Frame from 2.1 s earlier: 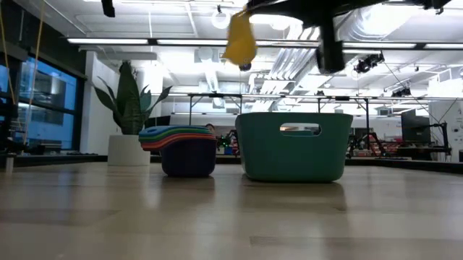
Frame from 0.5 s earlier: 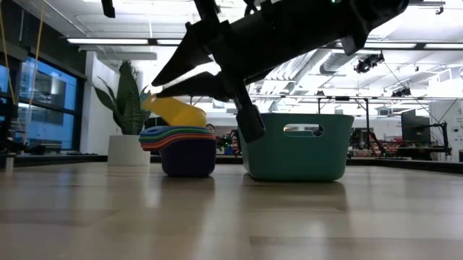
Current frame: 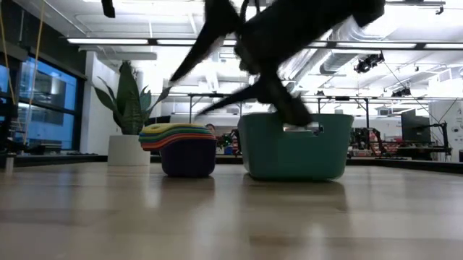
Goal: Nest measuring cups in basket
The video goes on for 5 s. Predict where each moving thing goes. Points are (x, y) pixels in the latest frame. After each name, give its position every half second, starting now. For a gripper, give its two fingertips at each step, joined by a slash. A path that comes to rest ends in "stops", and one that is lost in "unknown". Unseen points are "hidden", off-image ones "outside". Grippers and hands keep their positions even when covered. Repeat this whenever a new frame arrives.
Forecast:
yellow measuring cup: (174, 133) (174, 133) (174, 133) (174, 133) (174, 133) (174, 133) (174, 133) (177, 133) (190, 133) (194, 131) (197, 130)
blue measuring cup: (178, 138) (178, 138) (178, 138) (178, 138) (178, 138) (178, 138) (178, 138) (180, 138) (191, 138) (195, 137) (200, 135)
green measuring cup: (179, 142) (179, 142) (179, 142) (179, 142) (179, 142) (179, 142) (179, 142) (182, 142) (192, 143) (196, 141) (201, 140)
orange measuring cup: (181, 147) (181, 147) (181, 147) (181, 147) (181, 147) (181, 147) (181, 147) (183, 147) (193, 148) (197, 146) (202, 144)
red measuring cup: (183, 152) (183, 152) (183, 152) (183, 152) (183, 152) (183, 152) (183, 152) (185, 152) (193, 152) (198, 150) (202, 148)
purple measuring cup: (185, 157) (185, 157) (185, 157) (185, 157) (185, 157) (185, 157) (185, 157) (187, 157) (193, 157) (198, 155) (202, 153)
robot's left gripper: outside outside (145, 35)/(147, 21) (142, 65)/(148, 38) (102, 126)/(120, 96) (112, 149)/(128, 115) (144, 156)/(157, 121) (180, 156)/(193, 118) (202, 155)/(214, 115) (208, 160)/(223, 123) (212, 151)/(218, 136)
robot's right gripper: (171, 88)/(192, 117) (282, 40)/(302, 64) (361, 69)/(380, 78) (434, 77)/(461, 89) (414, 76)/(442, 111) (384, 76)/(414, 109) stops

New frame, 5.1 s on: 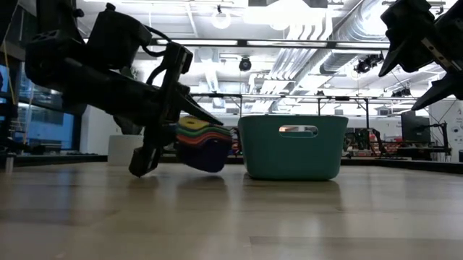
yellow measuring cup: (198, 129) (195, 90) (250, 34) (285, 54) (287, 67) (298, 74) (315, 78) (302, 82) (301, 105) (299, 110) (312, 135)
blue measuring cup: (200, 135) (197, 95) (250, 40) (284, 61) (286, 74) (298, 82) (315, 85) (300, 89) (300, 111) (297, 116) (309, 139)
green measuring cup: (202, 139) (198, 99) (250, 46) (284, 67) (286, 80) (297, 88) (314, 92) (299, 95) (298, 117) (296, 122) (307, 144)
orange measuring cup: (203, 144) (198, 104) (250, 51) (283, 73) (285, 86) (296, 94) (313, 97) (298, 101) (297, 123) (294, 128) (305, 148)
red measuring cup: (203, 148) (199, 108) (250, 56) (283, 78) (284, 92) (295, 100) (313, 103) (298, 107) (295, 129) (293, 134) (302, 152)
purple measuring cup: (203, 153) (199, 113) (250, 62) (282, 84) (284, 98) (295, 106) (312, 110) (297, 113) (294, 134) (292, 139) (300, 157)
robot's left gripper: (213, 149)/(218, 138) (184, 114)/(187, 104) (276, 21)/(278, 10) (307, 78)/(309, 69) (300, 99)/(303, 92) (314, 74)/(316, 66) (336, 90)/(336, 82) (322, 90)/(324, 82) (316, 114)/(319, 106) (312, 120)/(318, 104) (313, 121)/(321, 101)
robot's right gripper: (381, 77)/(412, 109) (380, 77)/(411, 108) (379, 79)/(410, 110) (383, 84)/(413, 114) (382, 86)/(411, 115) (387, 92)/(416, 119) (388, 92)/(417, 119) (387, 92)/(416, 119) (385, 92)/(413, 119) stops

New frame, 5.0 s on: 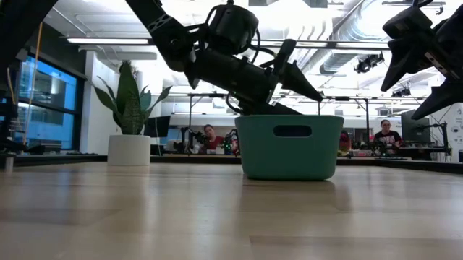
yellow measuring cup: (312, 135) (311, 136) (311, 136) (311, 136) (312, 136) (315, 136) (318, 135) stops
teal plastic basket: (289, 147) (289, 147) (289, 147) (289, 147) (289, 147) (289, 147) (287, 146) (276, 146) stops
robot's left gripper: (313, 121)/(321, 101) (317, 119)/(326, 97) (306, 53)/(310, 31) (238, 19)/(239, 18) (205, 20)/(205, 19) (204, 22)/(204, 22) (203, 31)/(203, 31) (200, 27)/(200, 27) outside outside (117, 2)/(116, 2)
robot's right gripper: (382, 91)/(411, 118) (387, 92)/(417, 119) (365, 85)/(392, 112) (337, 108)/(338, 109) (318, 139)/(319, 139) (324, 147)/(324, 147) (333, 146)/(333, 146) (342, 139)/(342, 139) (325, 38)/(325, 38) (317, 9)/(317, 9) (317, 12)/(317, 12)

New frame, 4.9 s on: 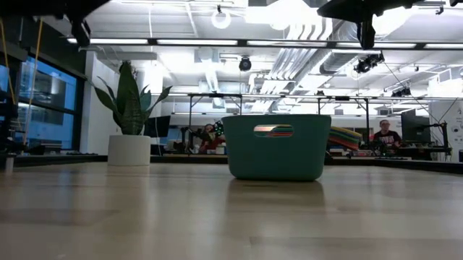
robot's left gripper: outside (119, 35)/(119, 35) (120, 56)/(120, 56) (119, 62)/(119, 62) stops
robot's right gripper: (317, 12)/(317, 12) (317, 9)/(317, 9) (318, 6)/(318, 6) (329, 5)/(329, 5) (349, 20)/(349, 20) (365, 53)/(365, 53) (369, 55)/(369, 55) (370, 60)/(370, 60) stops

